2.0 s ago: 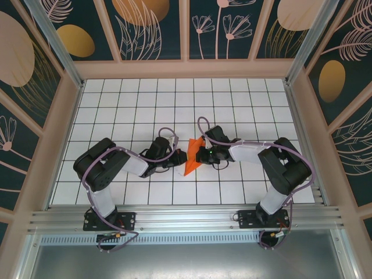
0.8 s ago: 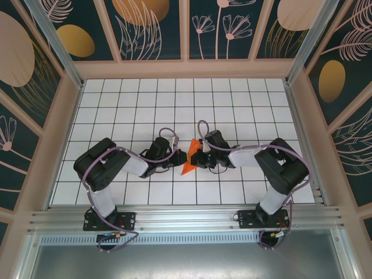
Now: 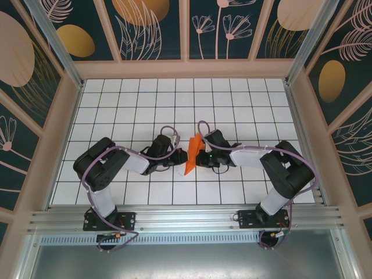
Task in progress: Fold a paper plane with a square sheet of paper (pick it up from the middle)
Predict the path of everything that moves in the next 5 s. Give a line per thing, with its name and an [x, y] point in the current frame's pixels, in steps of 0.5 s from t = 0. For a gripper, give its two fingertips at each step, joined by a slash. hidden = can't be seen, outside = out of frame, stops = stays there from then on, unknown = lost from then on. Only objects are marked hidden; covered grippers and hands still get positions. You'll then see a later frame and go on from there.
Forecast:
robot's right gripper: [197, 162]/[198, 163] [198, 162]/[199, 162] [195, 159]/[197, 159] [189, 159]/[189, 160] [187, 162]/[188, 162] [188, 161]/[189, 161] [187, 166]/[187, 166] [185, 165]/[186, 165] [185, 165]/[185, 165] [183, 168]/[183, 168] [189, 155]/[190, 155]

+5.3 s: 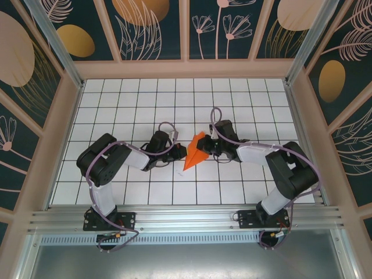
robot's right gripper: [197, 146]/[198, 146] [194, 150]/[194, 151] [193, 147]/[194, 147] [196, 144]/[197, 145] [198, 142]/[199, 143] [199, 138]/[200, 139] [203, 136]/[204, 137] [204, 134]/[205, 135] [206, 130]/[208, 131] [193, 142]/[195, 142] [193, 151]/[194, 151]

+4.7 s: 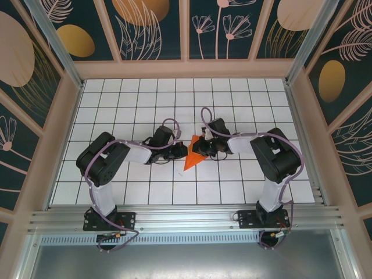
robot's left gripper: [187, 153]/[187, 153] [187, 153]/[188, 153] [187, 153]/[189, 152] [170, 150]/[176, 148] [170, 151]/[174, 150] [183, 155]/[184, 155] [186, 160]/[187, 160] stops
robot's right gripper: [192, 150]/[193, 151] [193, 150]/[194, 150] [193, 154]/[194, 154] [191, 154]/[192, 154] [190, 155]/[191, 156] [190, 154]/[191, 154] [190, 154]/[191, 154] [188, 152]/[189, 153] [188, 153]/[189, 153] [198, 142]/[199, 143] [203, 136]/[204, 137]

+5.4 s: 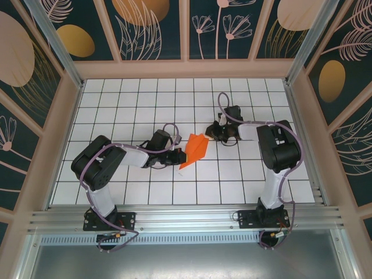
robot's left gripper: [186, 160]/[187, 160] [186, 160]/[187, 160] [184, 157]/[185, 157] [184, 163]/[185, 163] [184, 157]/[187, 157] [179, 149]/[185, 149] stops
robot's right gripper: [206, 134]/[207, 135] [190, 145]/[191, 145] [190, 147]/[191, 147] [190, 147]/[191, 147] [191, 146]/[193, 146] [202, 147]/[208, 150] [201, 150]/[208, 154] [200, 149]/[205, 153] [201, 149]/[206, 154] [200, 148]/[206, 153] [204, 148]/[211, 154]

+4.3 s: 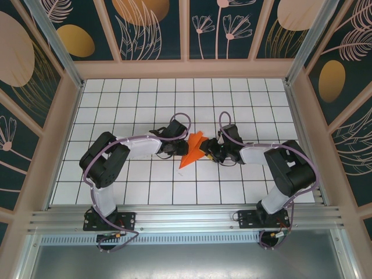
orange folded paper: [194, 148] [194, 148] [195, 148] [195, 148] [195, 148] [194, 148] [194, 148] [194, 148] [195, 146] [197, 144] [202, 146]
robot's left gripper: [181, 151]/[186, 151] [181, 151]/[186, 151] [181, 151]/[187, 151] [182, 152]/[188, 152] [182, 152]/[189, 152] [182, 152]/[188, 152] [182, 152]/[188, 152] [184, 152]/[189, 152] [187, 153]/[192, 153] [187, 157]/[193, 157] [166, 145]/[175, 142]
robot's right gripper: [200, 149]/[206, 154] [202, 147]/[208, 152] [205, 150]/[212, 157] [202, 151]/[210, 158] [200, 148]/[207, 155] [198, 146]/[205, 152] [196, 145]/[203, 151] [194, 144]/[200, 150] [192, 145]/[196, 148] [195, 147]/[195, 148] [204, 137]/[204, 137]

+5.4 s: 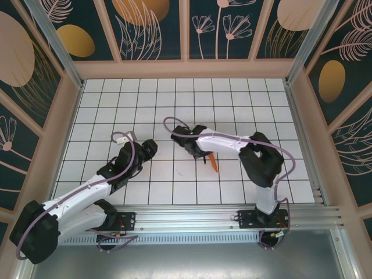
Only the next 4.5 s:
orange folded paper: [208, 153] [199, 157] [193, 160] [189, 160] [191, 160] [194, 160] [196, 160] [195, 160] [193, 158] [191, 156]
robot's left gripper: [144, 148]/[153, 143] [140, 149]/[149, 143] [141, 150]/[150, 144] [150, 154]/[159, 149] [162, 156]/[170, 152] [170, 158]/[178, 154] [179, 165]/[187, 161] [185, 164]/[190, 161] [188, 159]/[188, 159] [184, 156]/[184, 156]
robot's right gripper: [208, 147]/[209, 147] [193, 159]/[199, 157] [180, 157]/[192, 155] [188, 161]/[191, 160] [196, 165]/[198, 166] [202, 166]/[203, 167] [202, 166]/[204, 166] [202, 166]/[204, 166] [200, 165]/[203, 166] [197, 158]/[203, 157]

